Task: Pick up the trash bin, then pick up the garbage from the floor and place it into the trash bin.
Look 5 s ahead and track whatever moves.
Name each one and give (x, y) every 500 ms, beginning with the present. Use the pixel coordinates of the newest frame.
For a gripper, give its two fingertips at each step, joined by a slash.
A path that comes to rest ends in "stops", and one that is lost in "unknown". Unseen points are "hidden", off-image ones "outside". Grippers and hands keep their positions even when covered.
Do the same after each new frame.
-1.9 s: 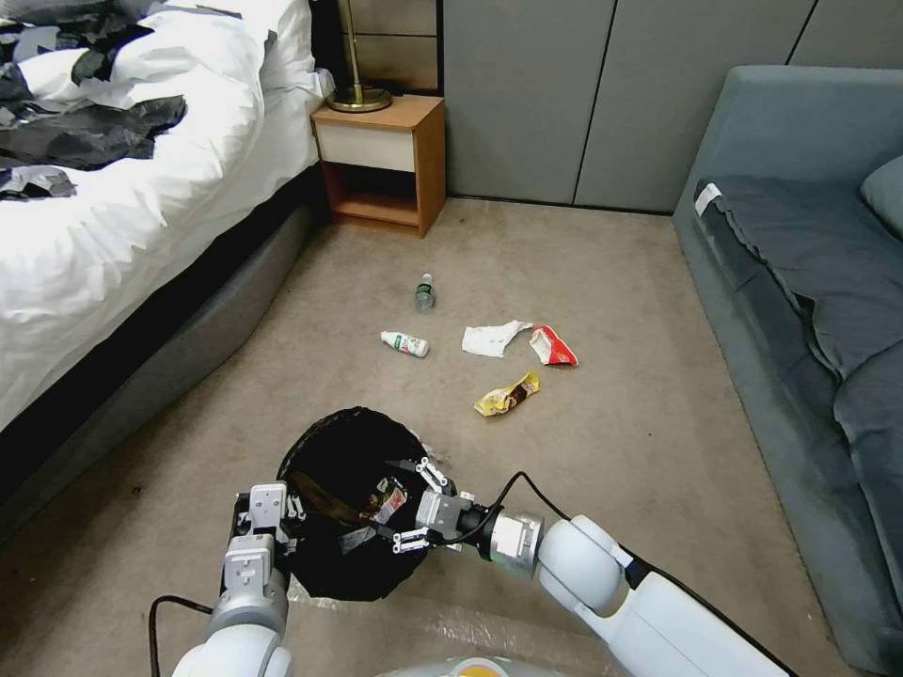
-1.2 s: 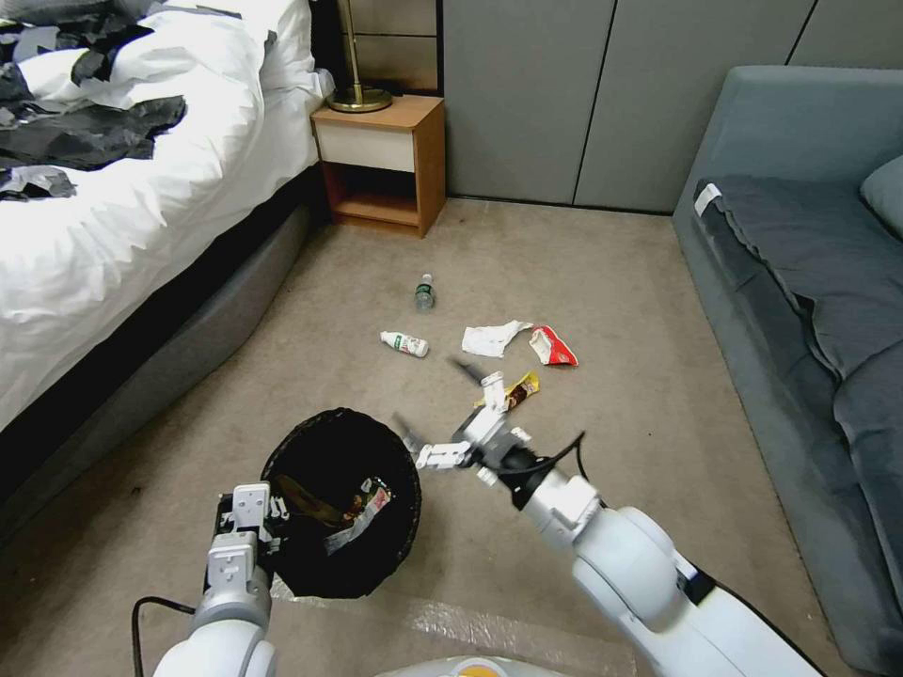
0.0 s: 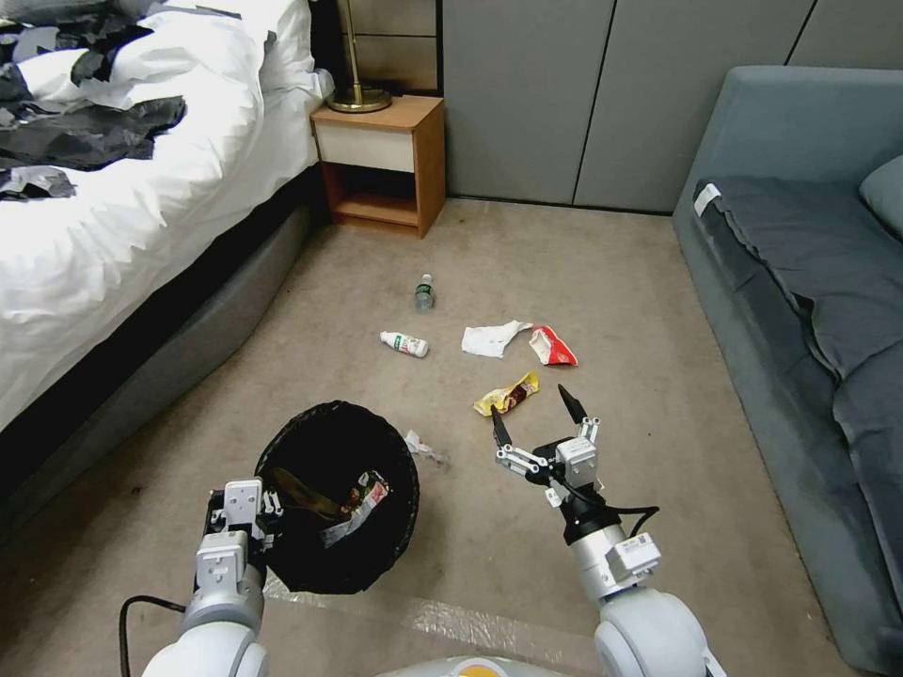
trash bin with black liner: (337, 496) (337, 496) (335, 494) (330, 491) (327, 485) stops
clear plastic wrapper: (425, 449) (422, 481) (421, 508) (421, 526) stops
yellow snack wrapper: (508, 395) (508, 418) (508, 438) (510, 453) (511, 463) stops
red and white wrapper: (555, 347) (556, 365) (558, 380) (561, 392) (563, 399) stops
robot's right gripper: (559, 389)/(494, 409) (559, 385)/(494, 405) (554, 384)/(489, 406) (547, 383)/(485, 408) (502, 449)/(459, 490) (457, 490)/(426, 538) (419, 500)/(389, 550) (420, 520)/(391, 570) (415, 535)/(402, 557) (415, 545)/(415, 545) (424, 541)/(424, 541)

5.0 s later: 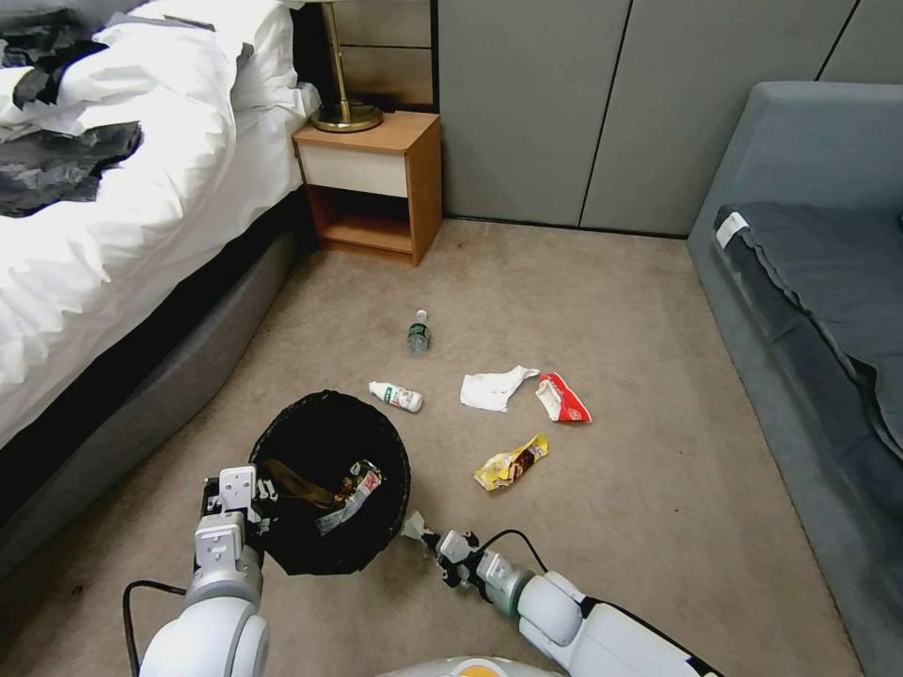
trash bin with black liner: (330, 482) (327, 481) (333, 482) (344, 485) (350, 486) (350, 483) (348, 482) (341, 484) stops
clear plastic wrapper: (419, 533) (454, 496) (473, 415) (403, 382) (363, 418) (375, 455) (382, 486) (376, 488) stops
robot's left gripper: (255, 461)/(255, 461) (253, 459)/(254, 459) (259, 460)/(259, 460) (272, 461)/(272, 461) (279, 460)/(279, 460) (278, 458)/(279, 458) (278, 456)/(279, 456) (268, 459)/(269, 459) stops
robot's right gripper: (424, 541)/(424, 541) (460, 501)/(459, 501) (479, 417)/(479, 417) (410, 391)/(410, 391) (368, 428)/(368, 428) (370, 441)/(350, 464) (395, 426)/(348, 481) (498, 356)/(433, 391) (573, 424)/(506, 435) (594, 403)/(531, 405) (568, 453)/(518, 450)

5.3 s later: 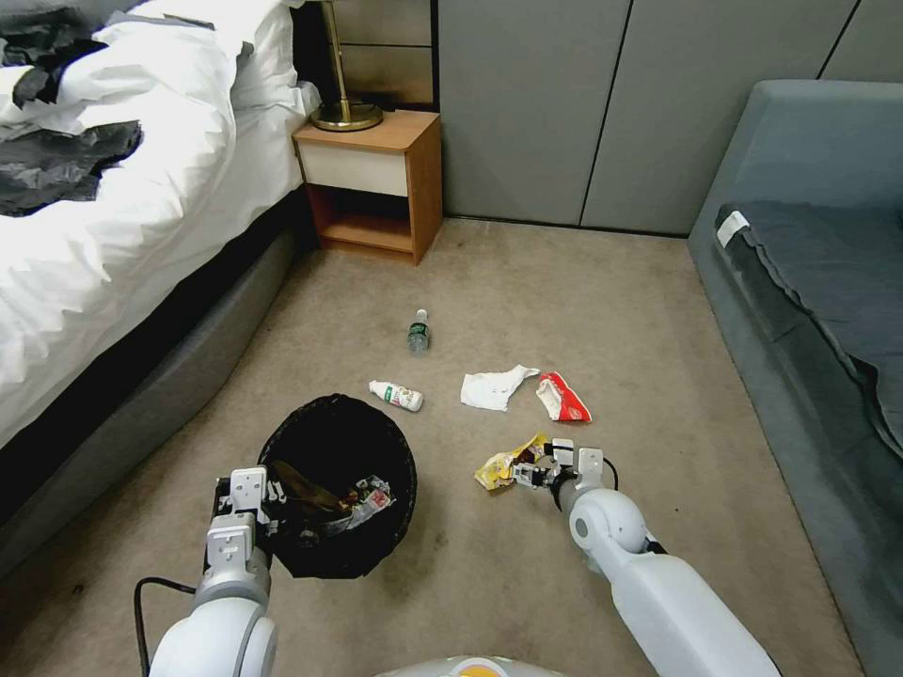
trash bin with black liner: (337, 487) (339, 490) (340, 492) (339, 493) (337, 494) (339, 493) (341, 491) (341, 491) (341, 493) (346, 496) (350, 499)
yellow snack wrapper: (511, 463) (511, 463) (511, 461) (510, 459) (509, 458) (517, 461) (523, 460) (522, 452) (514, 435) (461, 409) (422, 425)
robot's left gripper: (264, 462)/(264, 462) (267, 465)/(267, 465) (265, 468)/(265, 468) (268, 469)/(268, 469) (264, 470)/(264, 470) (266, 468)/(266, 468) (266, 467)/(267, 467) (268, 466)/(268, 466) (270, 467)/(270, 467) (275, 471)/(275, 471) (293, 474)/(293, 474)
robot's right gripper: (561, 465)/(515, 461) (552, 460)/(509, 457) (551, 469)/(510, 468) (536, 458)/(519, 458) (522, 454)/(522, 454) (531, 457)/(530, 457) (535, 449)/(534, 449) (534, 441)/(533, 441) (528, 428)/(528, 428) (474, 390)/(474, 390) (414, 406)/(414, 406)

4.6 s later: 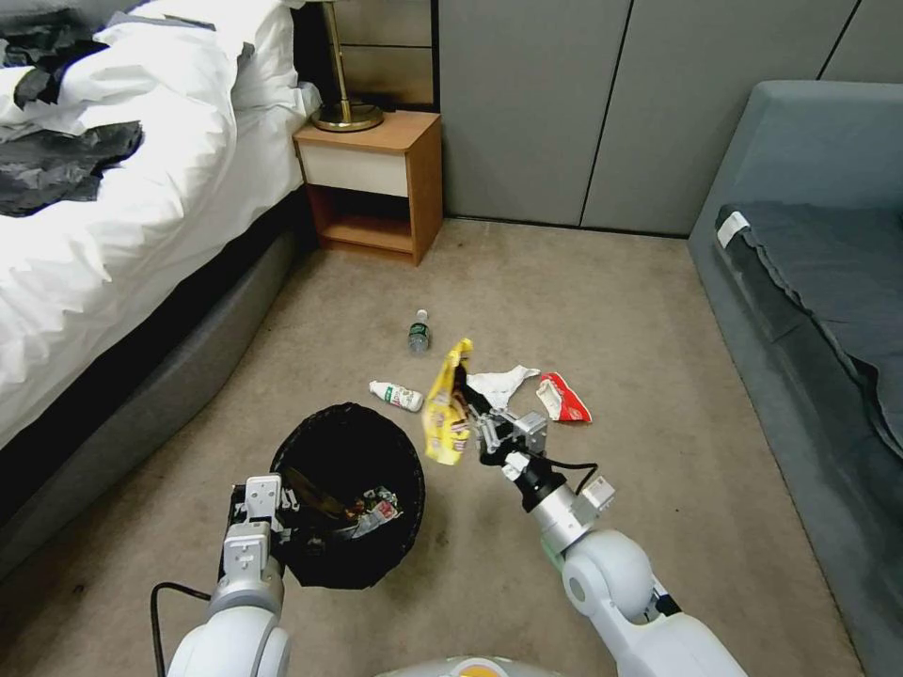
trash bin with black liner: (347, 496) (351, 500) (355, 503) (359, 504) (370, 500) (363, 485) (358, 478) stops
clear plastic wrapper: (380, 499) hidden hidden (391, 519) (400, 506) (399, 490) stops
yellow snack wrapper: (449, 403) (416, 430) (383, 457) (371, 486) (384, 494) (379, 479) (373, 472) stops
red and white wrapper: (563, 399) (563, 399) (563, 399) (563, 399) (563, 399) (563, 399) (563, 399) (563, 399) (566, 419) (579, 478) (582, 493)
robot's left gripper: (278, 472)/(278, 472) (295, 474)/(295, 474) (308, 475)/(308, 475) (307, 473)/(308, 473) (304, 468)/(304, 468) (288, 454)/(289, 454) stops
robot's right gripper: (459, 388)/(459, 388) (405, 411)/(405, 411) (377, 439)/(377, 439) (389, 444)/(370, 464) (411, 435)/(365, 487) (507, 360)/(441, 387) (589, 388)/(521, 401) (599, 400)/(532, 411) (605, 393)/(538, 402) (611, 384)/(543, 393) (617, 372)/(549, 383)

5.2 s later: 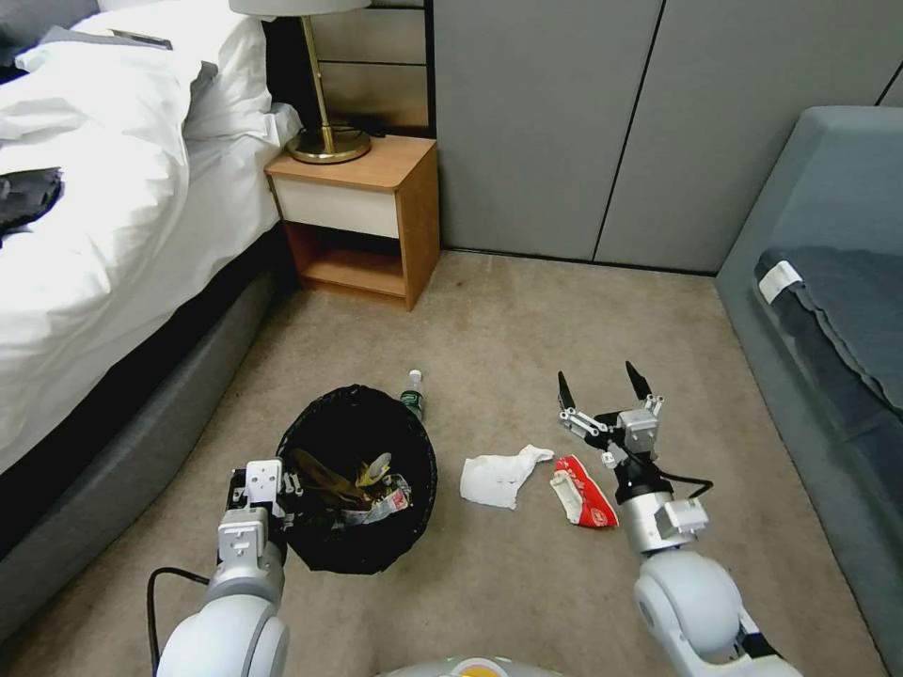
red and white wrapper: (583, 494) (583, 494) (583, 494) (583, 494) (581, 493) (580, 493) (578, 492) (578, 485) (576, 470) (549, 432) (455, 446)
robot's right gripper: (626, 365)/(560, 375) (610, 395)/(556, 399) (605, 418)/(555, 423) (596, 432)/(549, 438) (595, 445)/(550, 452) (597, 469)/(554, 477) (585, 488)/(550, 499) (579, 480)/(566, 483) (575, 466)/(575, 466) (555, 402)/(554, 402) (452, 453)/(452, 453)

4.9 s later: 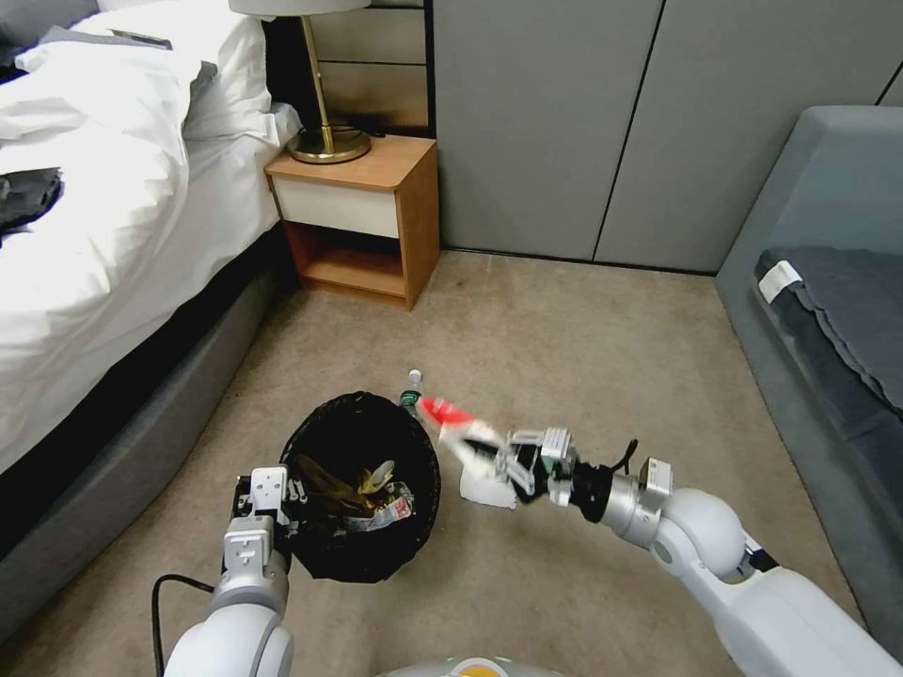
yellow snack wrapper: (377, 481) (380, 484) (385, 487) (390, 484) (397, 477) (389, 475) (381, 468) (382, 468) (383, 468) (385, 471) (387, 475)
red and white wrapper: (466, 437) (415, 480) (381, 476) (365, 489) (363, 513) (356, 515) (347, 508) (348, 508) (349, 508) (350, 511) (351, 515)
robot's right gripper: (461, 433)/(461, 433) (411, 479)/(411, 480) (367, 475)/(367, 476) (370, 456)/(362, 486) (385, 440)/(367, 504) (416, 383)/(384, 450) (522, 356)/(459, 394) (541, 383)/(478, 409) (561, 380)/(504, 390) (548, 428)/(502, 439) (537, 447)/(496, 462)

